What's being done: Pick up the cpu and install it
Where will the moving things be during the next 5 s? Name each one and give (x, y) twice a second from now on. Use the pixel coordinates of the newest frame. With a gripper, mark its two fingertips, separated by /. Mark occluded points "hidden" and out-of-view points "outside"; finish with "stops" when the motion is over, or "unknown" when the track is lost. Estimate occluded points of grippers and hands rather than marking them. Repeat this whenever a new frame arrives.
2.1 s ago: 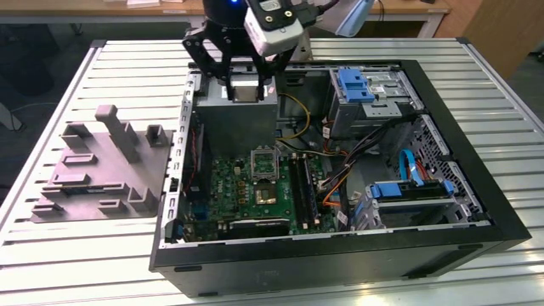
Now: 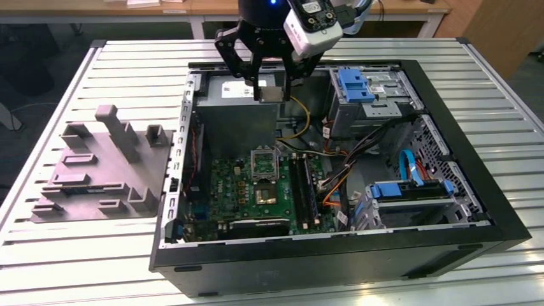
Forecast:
square silver CPU: (271, 94) (272, 96) (271, 100) (271, 102) (270, 104) (270, 108) (269, 112) (268, 116) (268, 120) (268, 125) (268, 129)
gripper: (286, 98)/(260, 99) (286, 100)/(260, 101) (285, 103)/(260, 104) (285, 107)/(259, 108) (285, 108)/(259, 108) (285, 108)/(259, 108) (284, 110)/(259, 111) (283, 118)/(258, 119) (282, 124)/(258, 125) (282, 129)/(258, 130) (282, 133)/(258, 134)

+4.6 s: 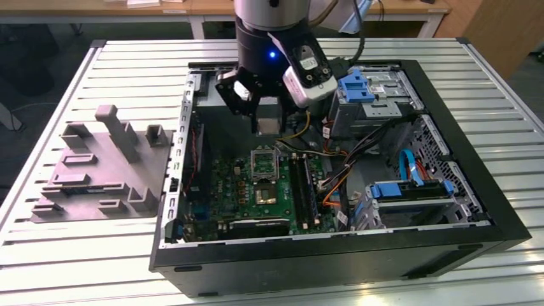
square silver CPU: (268, 126) (268, 130) (268, 135) (268, 139) (268, 144) (268, 148) (267, 151) (267, 154) (267, 158) (267, 163) (267, 167)
gripper: (282, 130)/(258, 131) (282, 134)/(258, 135) (282, 139)/(258, 140) (282, 144)/(258, 145) (281, 147)/(258, 149) (281, 151)/(258, 153) (281, 155)/(258, 156) (280, 158)/(258, 159) (280, 161)/(258, 162) (280, 165)/(258, 166) (280, 171)/(259, 172)

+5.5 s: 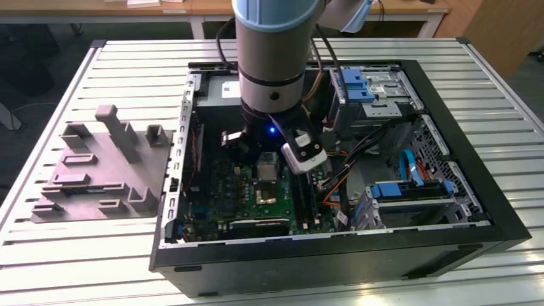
square silver CPU: (267, 172) (267, 174) (267, 176) (267, 178) (267, 180) (267, 181) (267, 183) (267, 186) (267, 188) stops
gripper: (280, 175)/(259, 176) (280, 177)/(259, 179) (280, 180)/(259, 182) (280, 181)/(259, 183) (280, 181)/(259, 183) (280, 183)/(259, 185) (280, 185)/(259, 187) (280, 188)/(259, 189) (280, 190)/(259, 192) stops

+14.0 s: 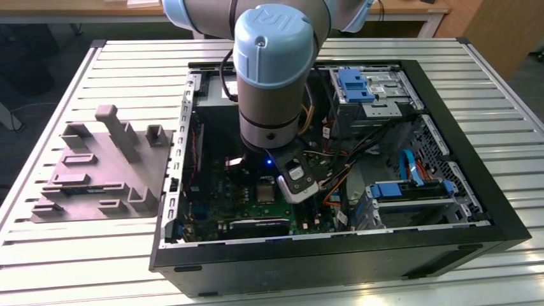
gripper: (278, 194)/(259, 195) (279, 194)/(258, 195) (281, 193)/(256, 194) (281, 190)/(256, 191) (276, 189)/(261, 190) (271, 190)/(266, 190) (268, 190)/(268, 190) (268, 190)/(268, 190) (268, 190)/(268, 190) (268, 189)/(268, 189) (268, 184)/(268, 184)

